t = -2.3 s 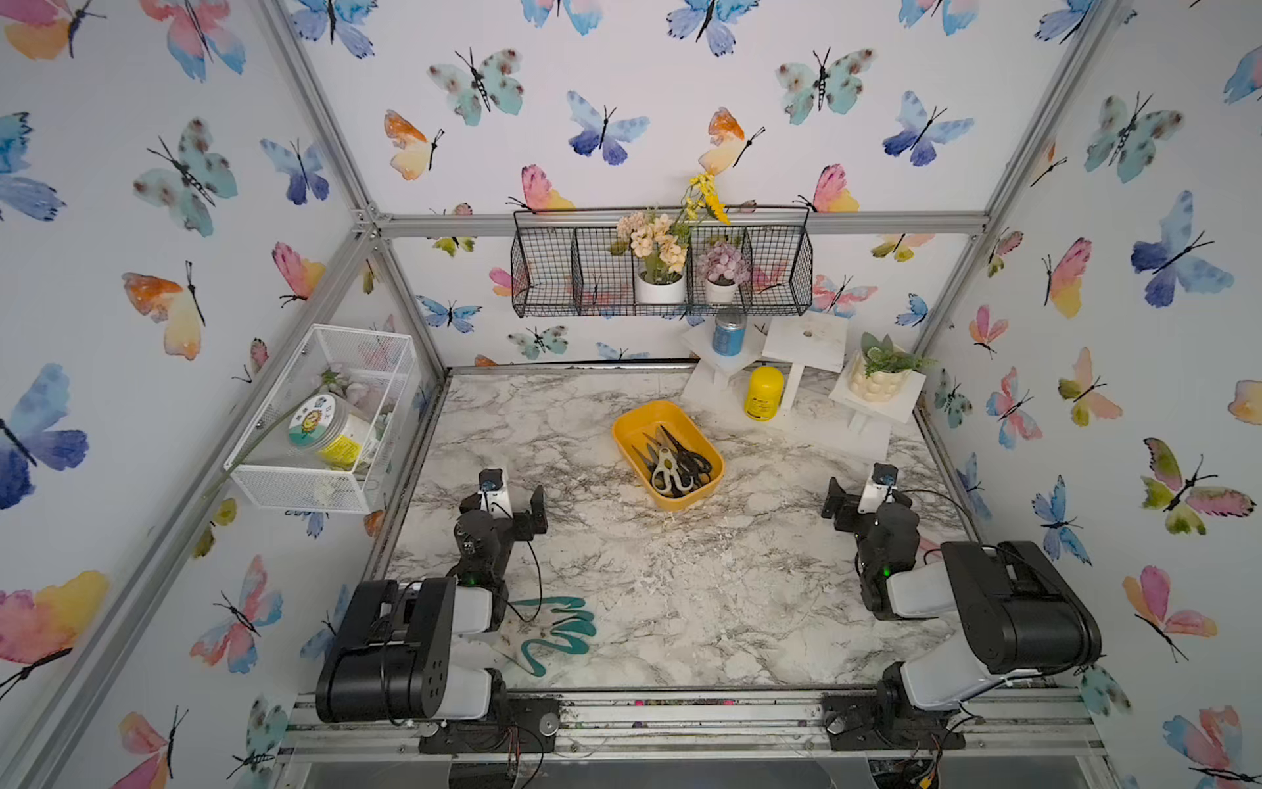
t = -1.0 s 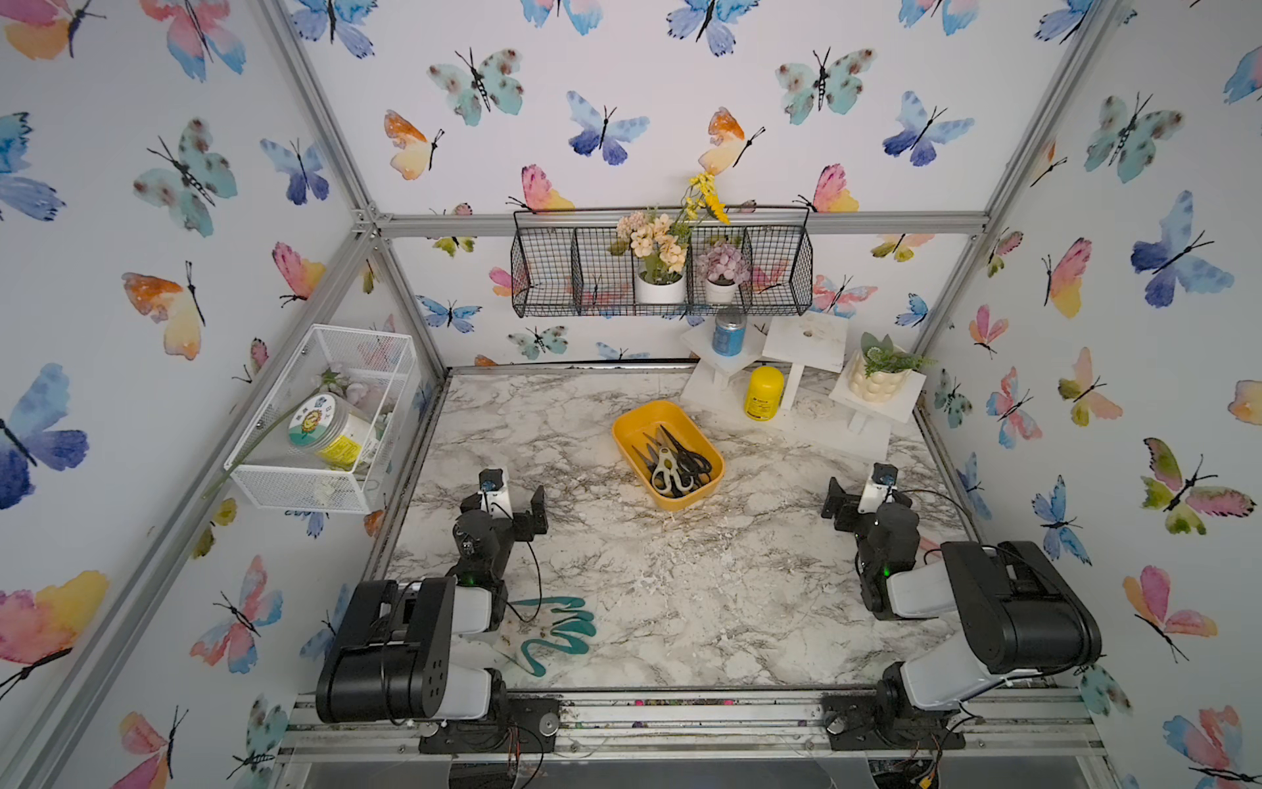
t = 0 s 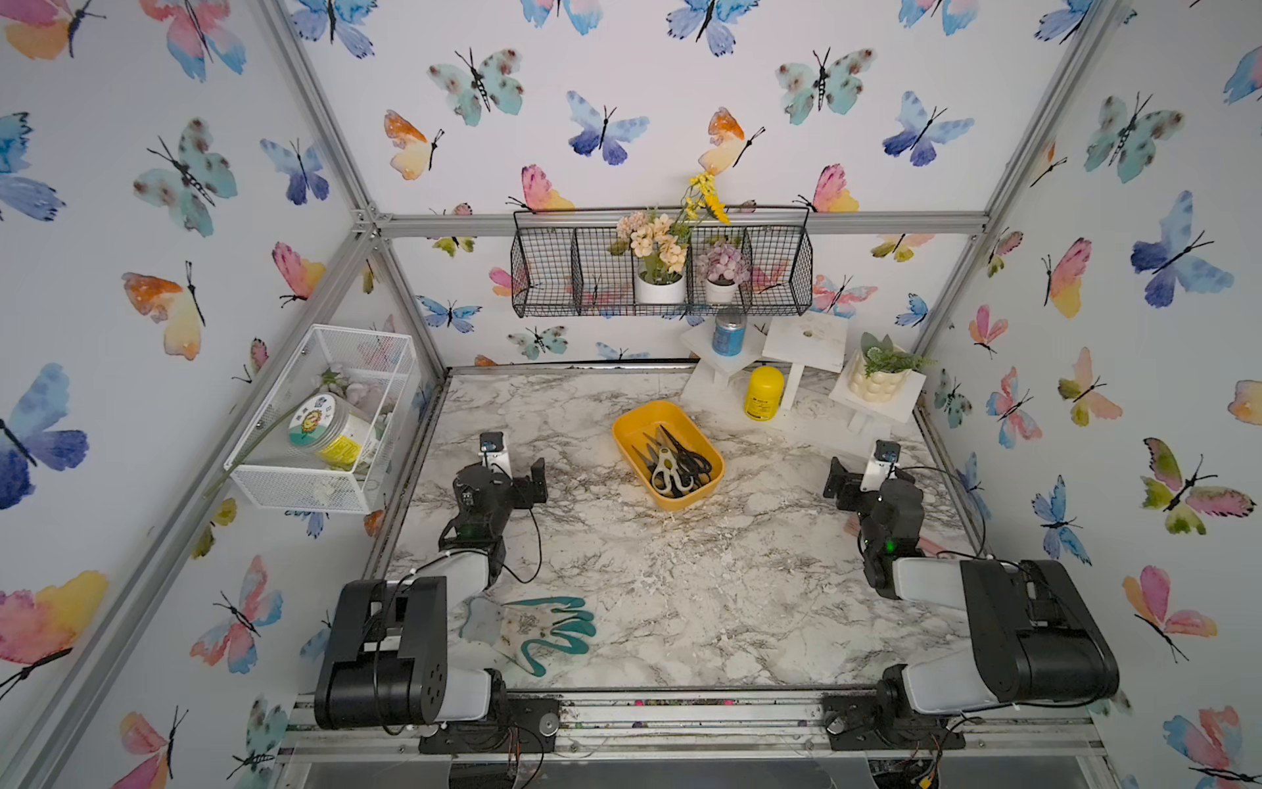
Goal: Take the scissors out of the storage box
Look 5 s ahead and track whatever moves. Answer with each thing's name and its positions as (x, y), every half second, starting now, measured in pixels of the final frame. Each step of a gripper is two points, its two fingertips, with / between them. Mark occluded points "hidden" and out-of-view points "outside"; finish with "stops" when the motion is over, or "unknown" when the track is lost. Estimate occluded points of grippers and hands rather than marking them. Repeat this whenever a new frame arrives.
left gripper: (495, 460)/(540, 458) (554, 424)/(597, 422) (621, 430)/(657, 430) (655, 452)/(687, 452) (659, 470)/(689, 471) stops
right gripper: (834, 458)/(877, 464) (783, 422)/(822, 428) (733, 439)/(769, 440) (726, 447)/(760, 448) (728, 451)/(761, 451) (728, 453)/(761, 453) (725, 455)/(758, 455) (720, 452)/(751, 453) stops

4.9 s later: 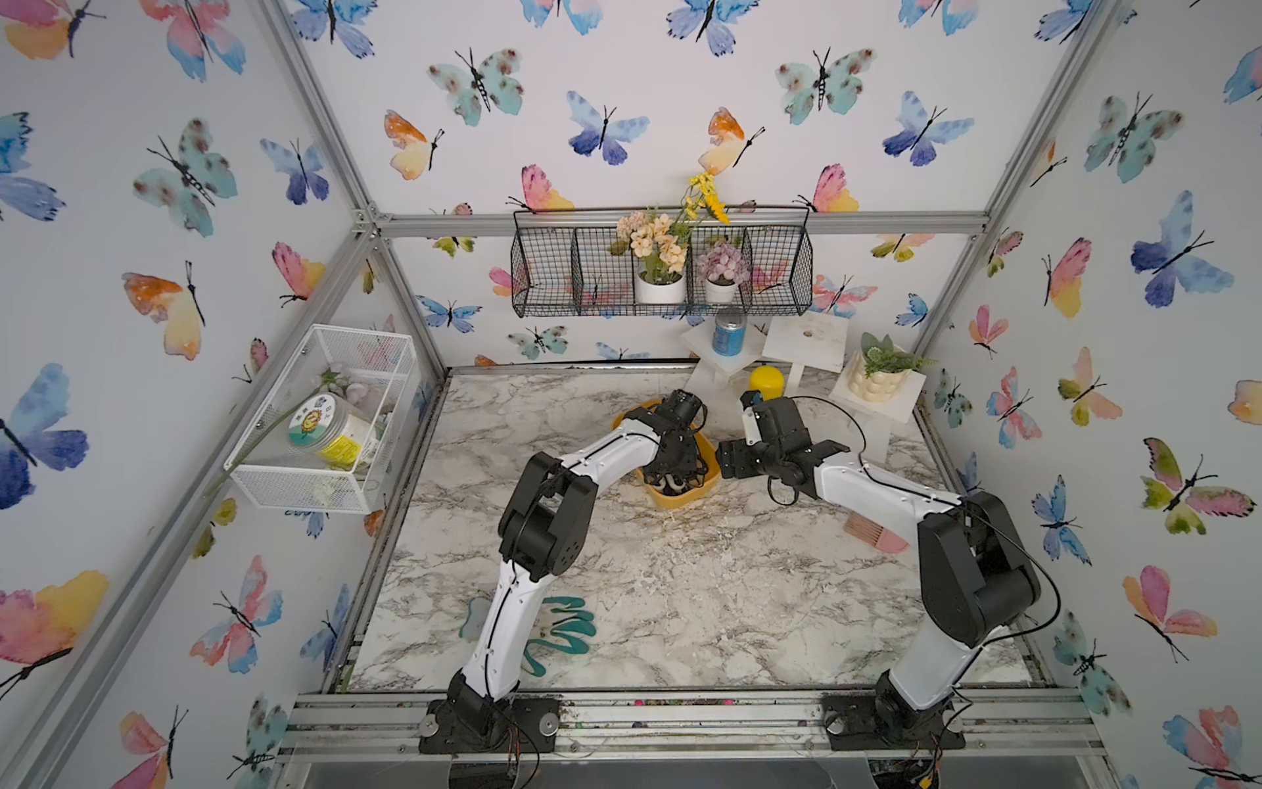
left gripper: (665, 467)/(686, 471) (662, 462)/(682, 464) (652, 456)/(671, 458) (654, 450)/(668, 450) (661, 451)/(672, 449) (664, 456)/(674, 454) stops
right gripper: (718, 448)/(747, 450) (715, 439)/(742, 444) (702, 432)/(724, 439) (686, 431)/(703, 440) (685, 436)/(700, 446) (693, 444)/(705, 454) stops

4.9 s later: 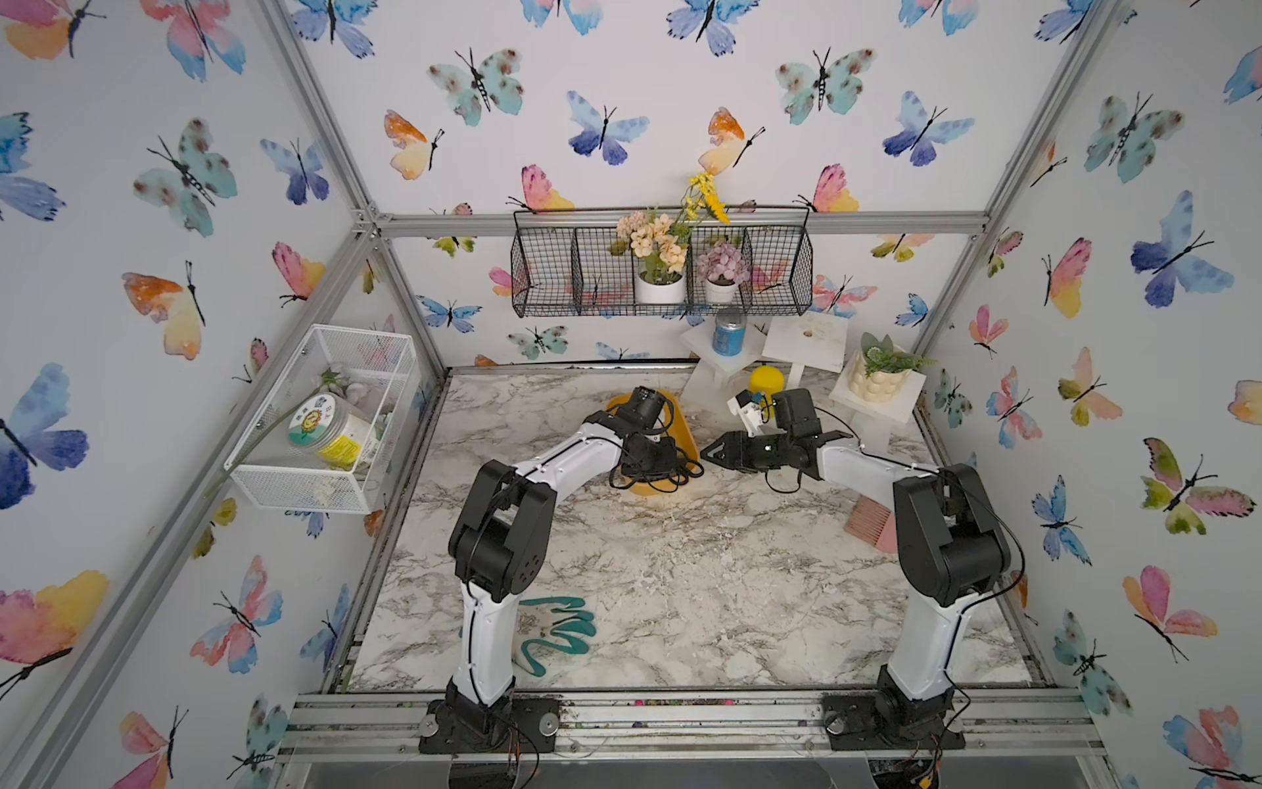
all-black scissors: (670, 452) (665, 448) (663, 446) (663, 445) (662, 442) (662, 431) (672, 412) (692, 417) (700, 421) (707, 441) (742, 481)
left gripper: (663, 464)/(672, 462) (653, 454)/(672, 454) (646, 450)/(670, 451) (648, 451)/(668, 453) (653, 451)/(667, 452) (655, 441)/(663, 440) (662, 425)/(670, 423) (680, 434)/(688, 430) (684, 436)/(693, 430) (667, 442)/(681, 431) (639, 437)/(661, 430)
right gripper: (700, 450)/(710, 460) (694, 450)/(704, 459) (692, 453)/(702, 461) (693, 455)/(703, 462) (694, 456)/(703, 464) (692, 452)/(702, 461) (692, 439)/(701, 450) (691, 425)/(699, 438) (696, 431)/(702, 440) (707, 452)/(711, 458) (742, 488)/(746, 494)

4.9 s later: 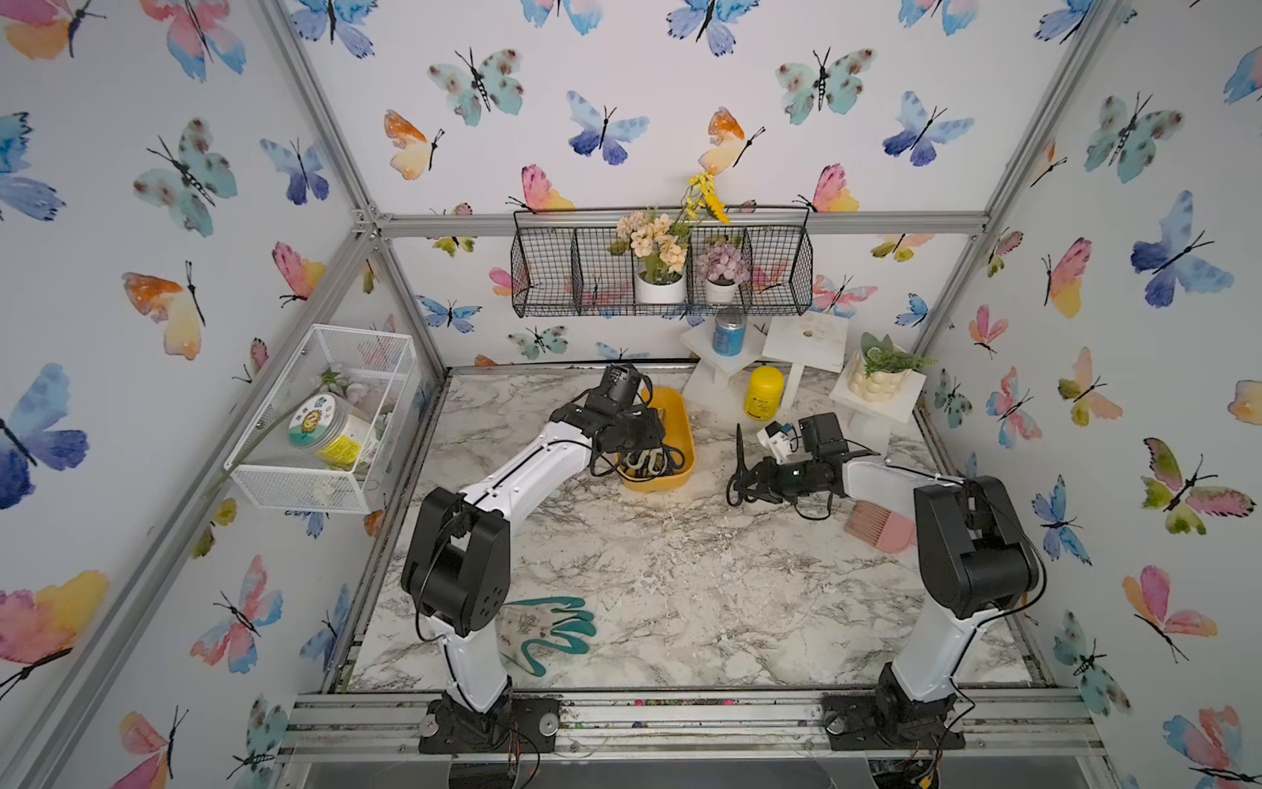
all-black scissors: (741, 473) (745, 503) stops
cream-handled scissors: (647, 446) (647, 446) (647, 446) (647, 446) (647, 446) (647, 446) (650, 441) (662, 424) (688, 430) stops
left gripper: (641, 436)/(663, 428) (633, 440)/(657, 434) (632, 437)/(655, 434) (635, 445)/(658, 445) (638, 452)/(656, 452) (642, 459)/(654, 459) (646, 458)/(654, 458) (655, 444)/(663, 443) (679, 453)/(687, 449) stops
right gripper: (741, 481)/(745, 487) (745, 507)/(749, 513) (747, 501)/(755, 513) (759, 488)/(767, 500) (757, 479)/(764, 491) (754, 471)/(762, 483) (747, 460)/(755, 472) (718, 435)/(727, 449) (687, 419)/(698, 434) stops

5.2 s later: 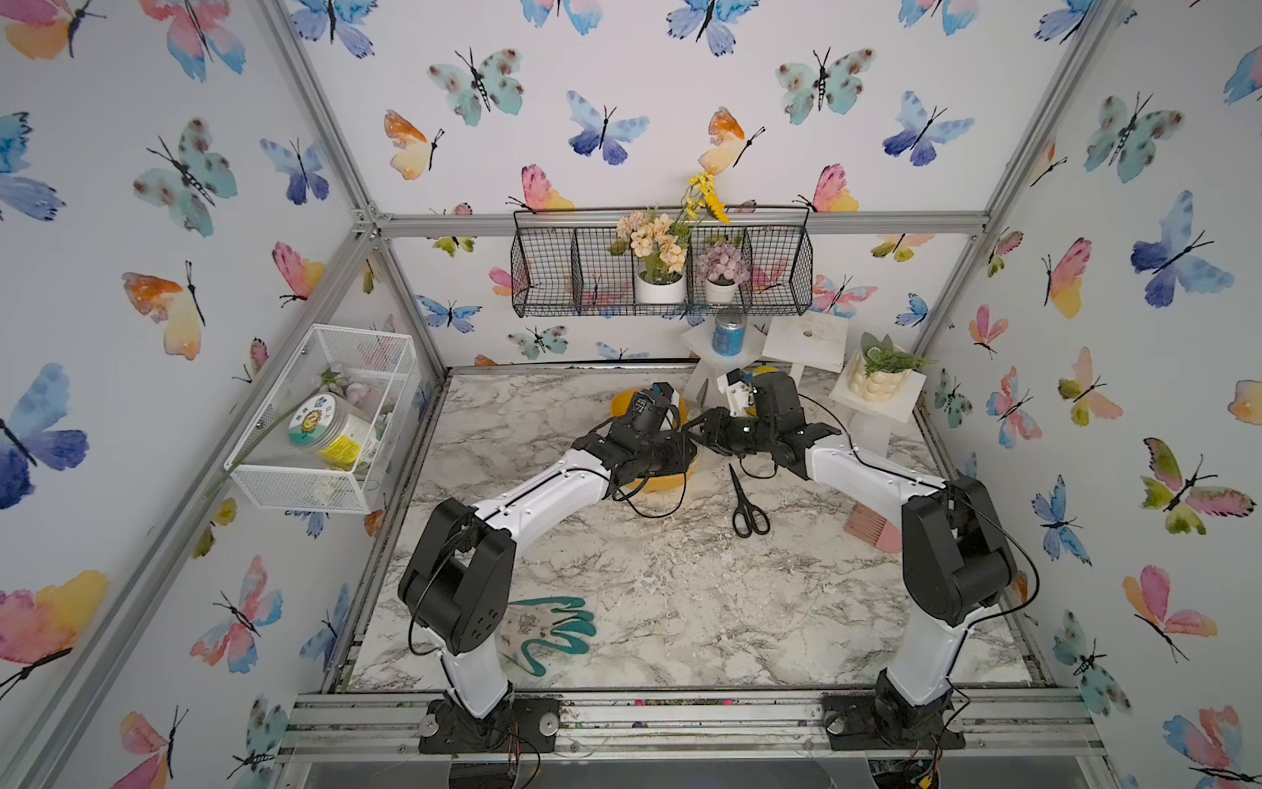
yellow storage box: (653, 440) (653, 440) (653, 440) (652, 440) (645, 439) (624, 437) (623, 444) (629, 448) stops
cream-handled scissors: (696, 430) (697, 435) (700, 447) (704, 471) (702, 478) (703, 494) (700, 507) stops
large scissors with dark handles and steel blades: hidden hidden hidden (660, 450) (651, 450) (630, 449) (631, 455) (635, 460) (641, 463) stops
left gripper: (686, 454)/(696, 448) (676, 452)/(689, 443) (652, 451)/(668, 440) (612, 452)/(629, 445) (610, 461)/(623, 457) (593, 460)/(603, 456) (593, 465)/(603, 461) (596, 467)/(605, 464) (598, 462)/(615, 458) (607, 452)/(631, 448) (622, 465)/(647, 462)
right gripper: (684, 424)/(694, 436) (687, 434)/(694, 442) (691, 449)/(697, 454) (698, 471)/(704, 477) (697, 478)/(702, 484) (697, 494)/(703, 499) (693, 506)/(699, 511) (690, 507)/(698, 513) (697, 486)/(707, 498) (698, 464)/(710, 475) (698, 465)/(710, 477)

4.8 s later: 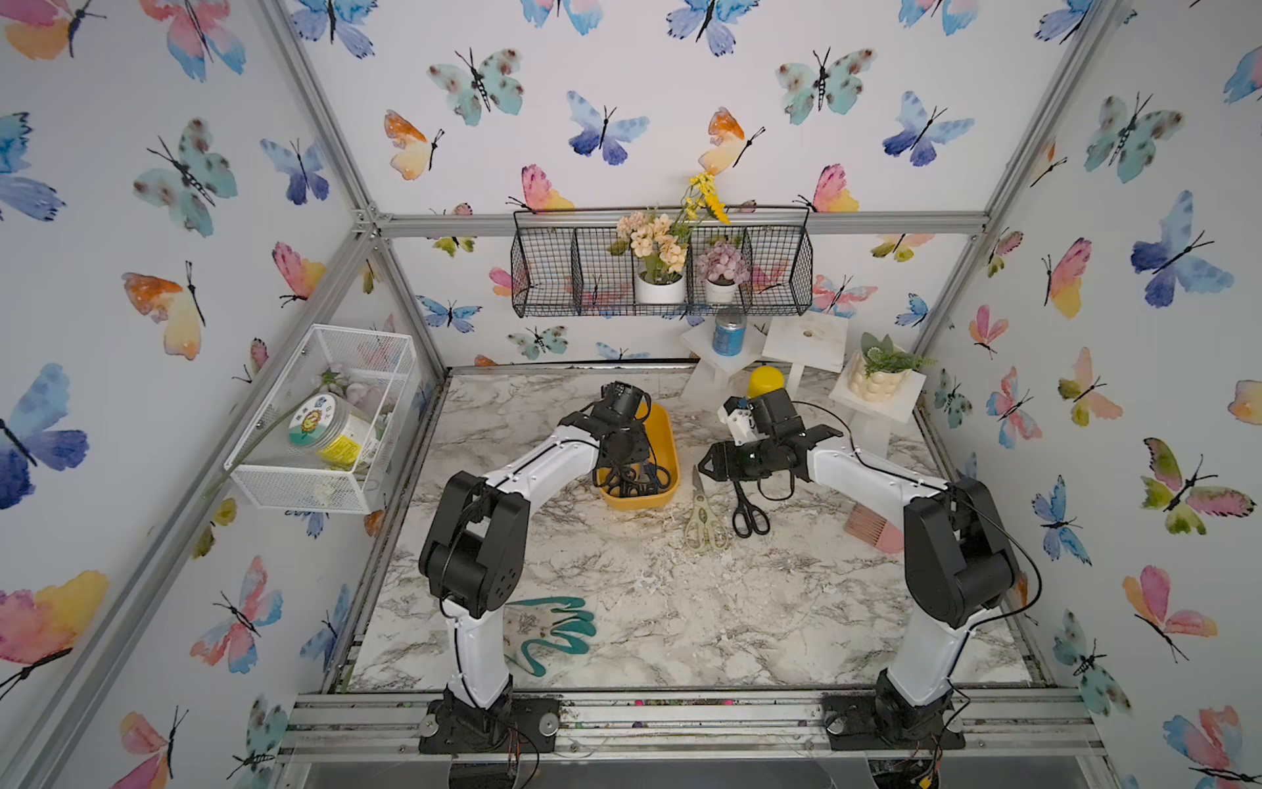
small black-handled scissors: (625, 471) (623, 471) (623, 466) (621, 452) (625, 435) hidden hidden hidden hidden (653, 523) (653, 523)
left gripper: (623, 458)/(649, 454) (620, 476)/(644, 473) (618, 470)/(634, 470) (620, 456)/(629, 455) (627, 439)/(636, 437) (668, 512)/(678, 510) (662, 576)/(672, 574) (656, 543)/(665, 543) (653, 543)/(663, 543) (651, 537)/(668, 537) (646, 523)/(670, 523)

